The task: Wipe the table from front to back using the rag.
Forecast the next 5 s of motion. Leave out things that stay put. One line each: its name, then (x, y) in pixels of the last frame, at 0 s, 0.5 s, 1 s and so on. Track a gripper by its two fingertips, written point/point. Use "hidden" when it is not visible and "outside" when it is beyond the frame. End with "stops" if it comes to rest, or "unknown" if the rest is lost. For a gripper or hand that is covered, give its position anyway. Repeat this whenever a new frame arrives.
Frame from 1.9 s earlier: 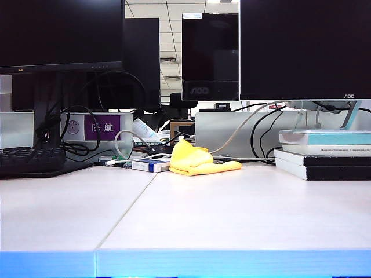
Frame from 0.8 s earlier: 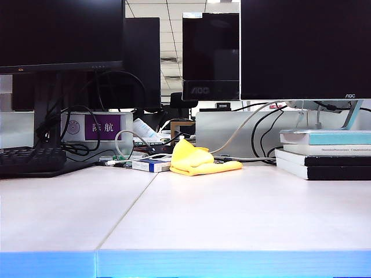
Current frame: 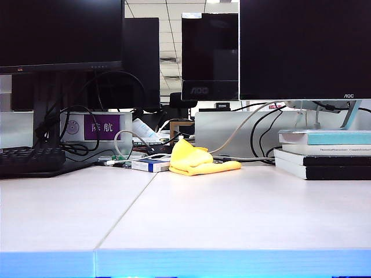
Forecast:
yellow rag: (200, 160) (200, 160) (200, 160) (200, 162) (201, 163) (199, 164) (194, 165) (198, 166) (202, 168) (204, 170) (205, 171)
robot's right gripper: outside (248, 23)/(250, 24) (209, 108)/(210, 108) (187, 140)/(201, 141) (198, 162)/(202, 162) (197, 164)/(199, 164) (190, 167)/(191, 167) (194, 171)/(196, 171) (199, 175)/(201, 175) (201, 178)/(203, 178) (202, 183)/(204, 183)

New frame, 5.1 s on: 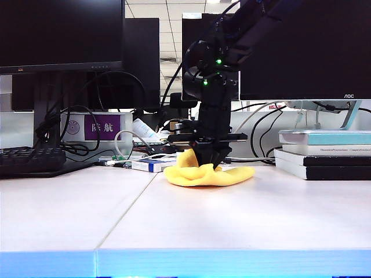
yellow rag: (206, 172) (210, 175) (215, 178) (222, 182) (210, 195) (202, 209) (214, 215) (238, 213) (235, 211) (231, 206) (230, 202)
robot's left gripper: outside outside outside outside outside outside outside outside (114, 20)/(114, 19) (116, 56)/(117, 56) (129, 86)/(130, 86)
robot's right gripper: (203, 184)/(205, 184) (207, 189)/(209, 188) (213, 195)/(216, 195) (223, 200)/(225, 200) (213, 215)/(215, 214) (209, 233)/(212, 232) (197, 237)/(223, 235) (217, 213)/(244, 213) (209, 191)/(238, 193) (214, 167)/(217, 167) (213, 154)/(220, 155)

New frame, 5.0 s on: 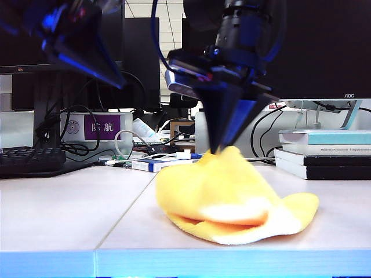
yellow rag: (230, 202) (229, 198) (230, 194) (227, 192) (224, 189) (224, 187) (227, 191) (233, 210) stops
robot's left gripper: (129, 88)/(130, 87) (144, 116)/(145, 115) (157, 144)/(174, 128) (168, 153)/(183, 138) (179, 144)/(188, 135) (185, 148)/(185, 148) (186, 147)/(186, 146) (182, 123)/(199, 105) outside outside outside
robot's right gripper: (212, 154)/(221, 155) (216, 143)/(218, 143) (209, 136)/(217, 138) (204, 127)/(213, 130) (197, 113)/(205, 117) (196, 110)/(204, 114) (207, 75)/(216, 81) (218, 68)/(224, 71) outside (322, 2)/(324, 3) outside

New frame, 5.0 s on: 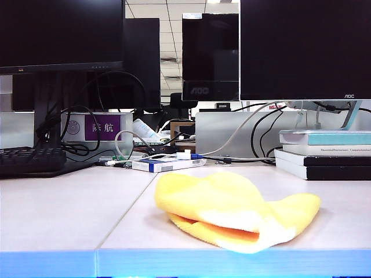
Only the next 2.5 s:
robot's left gripper: outside (6, 98)/(7, 98) outside outside outside outside

